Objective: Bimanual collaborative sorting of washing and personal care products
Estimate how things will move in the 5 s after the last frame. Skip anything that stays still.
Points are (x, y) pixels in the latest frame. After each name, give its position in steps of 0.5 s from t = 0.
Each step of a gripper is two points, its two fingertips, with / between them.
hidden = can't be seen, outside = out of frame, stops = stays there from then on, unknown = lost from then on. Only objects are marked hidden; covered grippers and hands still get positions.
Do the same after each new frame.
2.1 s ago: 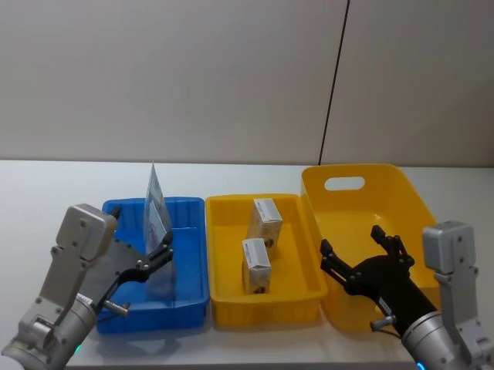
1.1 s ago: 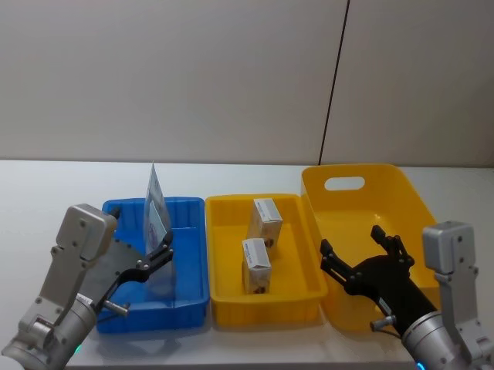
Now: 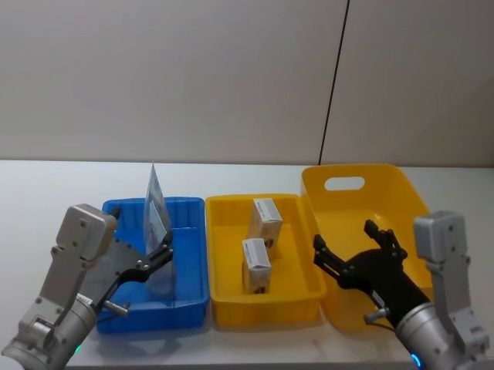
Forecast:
small beige and white carton: (256, 266) (256, 266) (256, 266) (256, 266) (256, 266) (256, 266) (255, 265) (255, 265) (253, 244) (251, 223) (283, 198)
robot's right gripper: (317, 236)/(366, 221) (283, 229)/(331, 212) (253, 240)/(299, 221) (245, 253)/(289, 233) (237, 263)/(280, 244) (235, 266)/(277, 247) (236, 265)/(272, 248) (245, 260)/(262, 253) (246, 258)/(261, 251) (242, 224)/(258, 217) (260, 157)/(278, 151)

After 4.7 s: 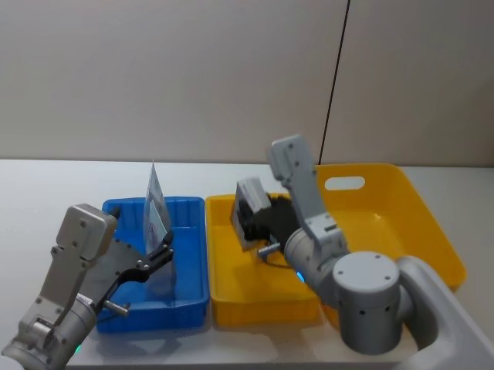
small beige and white carton: (251, 214) (304, 187) (357, 160) (378, 188) (391, 230) (402, 257) (405, 259) (405, 259) (405, 260) (404, 261) (397, 267)
robot's left gripper: (120, 210)/(169, 235) (120, 210)/(169, 235) (120, 210)/(169, 235) (120, 210)/(169, 235) (120, 210)/(169, 235) (120, 210)/(169, 235) (123, 208)/(172, 234) (137, 217)/(184, 244) (145, 236)/(191, 261) (150, 236)/(194, 261) (149, 226)/(192, 253)
robot's right gripper: (243, 199)/(260, 192) (282, 136)/(301, 130) (354, 134)/(373, 130) (387, 176)/(405, 172) (401, 199)/(419, 195) (397, 206)/(432, 200) (392, 209)/(440, 201) stops

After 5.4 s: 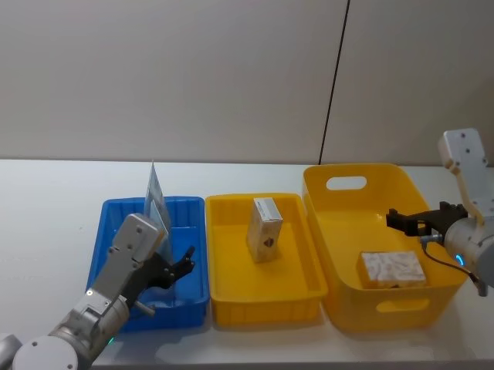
light blue and white tube: (160, 254) (160, 254) (161, 254) (164, 252) (164, 247) (163, 242) (169, 217) (176, 187) (199, 147) (223, 107) (234, 87)
robot's left gripper: (148, 222)/(191, 250) (149, 218)/(191, 246) (153, 219)/(188, 243) (162, 225)/(178, 236) (165, 228)/(174, 234) (165, 225)/(173, 230) (170, 193)/(178, 198) (181, 157)/(189, 163) (199, 109)/(206, 115) (227, 72)/(234, 79) (237, 62)/(243, 68)
robot's right gripper: (393, 210)/(441, 201) (393, 210)/(441, 201) (393, 210)/(441, 201) (393, 210)/(441, 201) (393, 210)/(441, 201) (393, 210)/(441, 201) (393, 210)/(441, 201) (393, 210)/(441, 201) (392, 210)/(441, 201) (374, 203)/(420, 191) (343, 195)/(388, 177)

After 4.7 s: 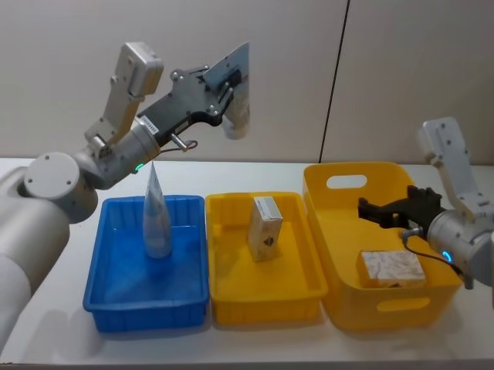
light blue and white tube: (232, 91) (235, 85) (237, 81) stops
robot's left gripper: (233, 67)/(240, 73) (238, 60)/(244, 67) stops
robot's right gripper: (362, 200)/(408, 186) (331, 193)/(375, 173) (325, 195)/(369, 173) (321, 190)/(367, 171) (314, 187)/(359, 166) (297, 178)/(339, 152) (278, 167)/(317, 139) (263, 155)/(301, 124) (247, 143)/(285, 111) (237, 135)/(274, 103) (225, 130)/(262, 97)

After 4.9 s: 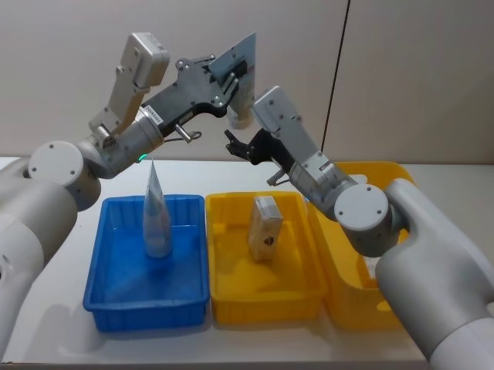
light blue and white tube: (237, 81) (237, 81) (237, 81) (237, 81) (237, 81) (237, 81) (261, 73) (301, 64) (344, 67) (368, 80) (374, 109)
robot's left gripper: (239, 57)/(245, 64) (239, 57)/(245, 64) (239, 57)/(246, 64) (239, 57)/(245, 64) (239, 57)/(246, 64) (238, 55)/(248, 65) (231, 46)/(258, 73) (226, 41)/(262, 78) stops
robot's right gripper: (227, 130)/(264, 98) (218, 123)/(255, 91) (216, 114)/(250, 86) (220, 108)/(243, 88) (220, 107)/(243, 88) (220, 107)/(243, 87) (226, 102)/(249, 83) (279, 83)/(304, 66) (330, 85)/(356, 70) (349, 107)/(374, 93) (355, 139)/(379, 126)

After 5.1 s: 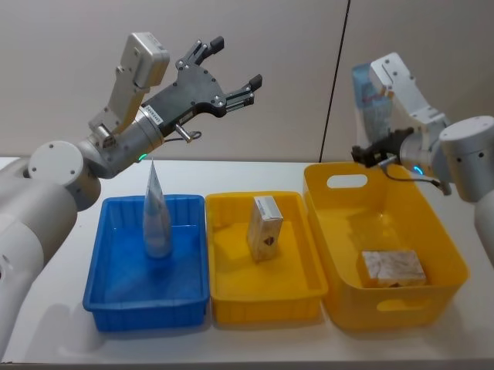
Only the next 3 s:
light blue and white tube: (375, 116) (379, 160) (362, 196) (345, 232) (340, 241) (338, 244) (337, 246)
robot's right gripper: (356, 146)/(380, 133) (363, 191)/(385, 180) (367, 228)/(389, 218) (364, 241)/(394, 228) (362, 246)/(398, 231) stops

